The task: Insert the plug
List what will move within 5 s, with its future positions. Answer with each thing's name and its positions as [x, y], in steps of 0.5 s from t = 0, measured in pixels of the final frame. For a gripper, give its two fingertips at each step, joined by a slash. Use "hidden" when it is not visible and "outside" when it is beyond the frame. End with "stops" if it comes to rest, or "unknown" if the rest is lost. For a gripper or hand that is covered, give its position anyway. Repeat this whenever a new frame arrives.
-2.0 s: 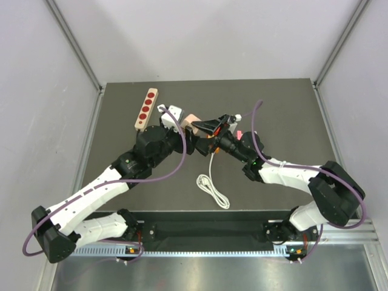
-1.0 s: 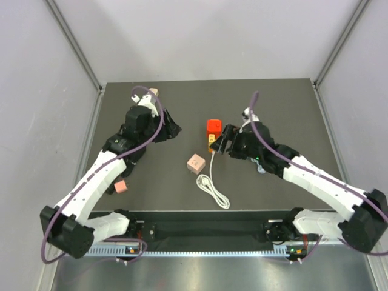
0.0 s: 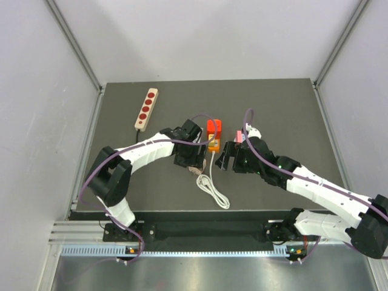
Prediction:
pale pink cube adapter: [197, 165] [199, 162] [203, 155] [211, 140] [213, 133] [219, 140] [214, 157] [213, 158] [152, 127] [125, 136] [142, 149]
robot's left gripper: [187, 166]/[201, 169] [191, 162]/[205, 165] [194, 160]/[207, 160] [207, 140]/[216, 133] [207, 140]/[213, 131] [208, 146]/[217, 141] [207, 158]/[216, 156] [208, 158]/[216, 157] [146, 114]/[160, 114] [110, 129]/[122, 127] [126, 147]/[139, 146]
robot's right gripper: [217, 162]/[235, 164] [220, 164]/[238, 165] [217, 161]/[235, 161] [205, 150]/[223, 143] [204, 135]/[213, 132] [209, 145]/[219, 136] [207, 164]/[214, 150] [206, 168]/[215, 149] [229, 174]/[240, 150] [225, 163]/[240, 146] [231, 158]/[247, 143]

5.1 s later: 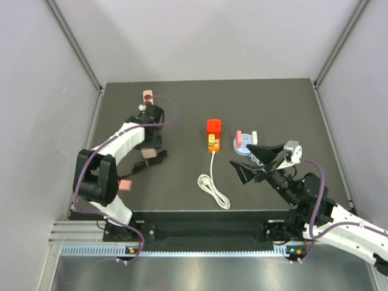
pale pink cube adapter: [149, 151] [161, 141] [156, 116] [154, 112] [154, 114] [153, 110] [152, 111] [153, 113] [154, 113] [154, 111] [154, 110]
small salmon pink charger: [125, 185] [141, 191] [145, 195] stops
robot's left gripper: [141, 149]/[155, 148] [164, 136]/[177, 137] [149, 112]/[161, 119] [147, 106]/[155, 114] [150, 104]/[156, 113] [149, 104]/[153, 113] [149, 104]/[153, 113] [150, 105]/[153, 115] [151, 106]/[154, 116] [150, 97]/[154, 107] [151, 103]/[155, 113]
robot's right gripper: [231, 159]/[247, 144] [235, 158]/[251, 146] [240, 153]/[258, 141] [234, 153]/[253, 141] [221, 158]/[239, 145] [219, 153]/[235, 141] [218, 153]/[234, 141] stops

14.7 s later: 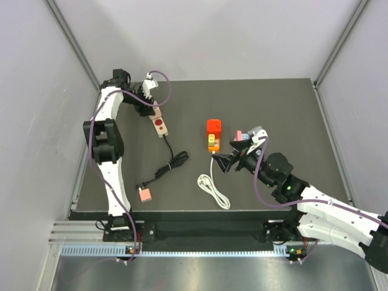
pale pink cube adapter: [154, 112] [152, 107] [152, 104] [152, 107] [153, 111] stops
robot's left gripper: [150, 105]/[155, 114] [151, 105]/[154, 114] [148, 98]/[153, 106] [149, 103]/[153, 111] [149, 105]/[153, 113] [149, 105]/[153, 113] [149, 106]/[153, 113] [150, 106]/[154, 114] [155, 106]/[159, 113] [153, 106]/[157, 114] [150, 107]/[154, 114]

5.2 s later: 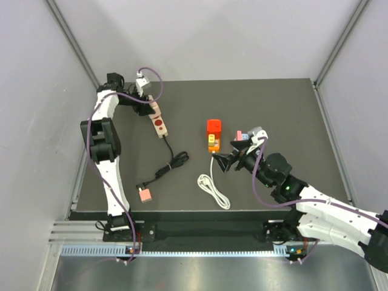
robot's left gripper: [150, 107]/[154, 114] [151, 107]/[155, 114] [151, 106]/[156, 114] [151, 107]/[156, 114] [151, 109]/[155, 116] [149, 107]/[156, 116] [140, 116]/[152, 124] [136, 99]/[147, 101] [159, 99]/[159, 99] [154, 108]/[154, 108] [150, 109]/[150, 109]
robot's right gripper: [214, 152]/[231, 141] [214, 152]/[231, 141] [213, 146]/[230, 138] [211, 150]/[227, 142] [212, 148]/[227, 140] [213, 147]/[229, 139] [217, 147]/[232, 139] [217, 146]/[233, 137] [217, 143]/[233, 135] [218, 142]/[235, 133] [220, 143]/[236, 135]

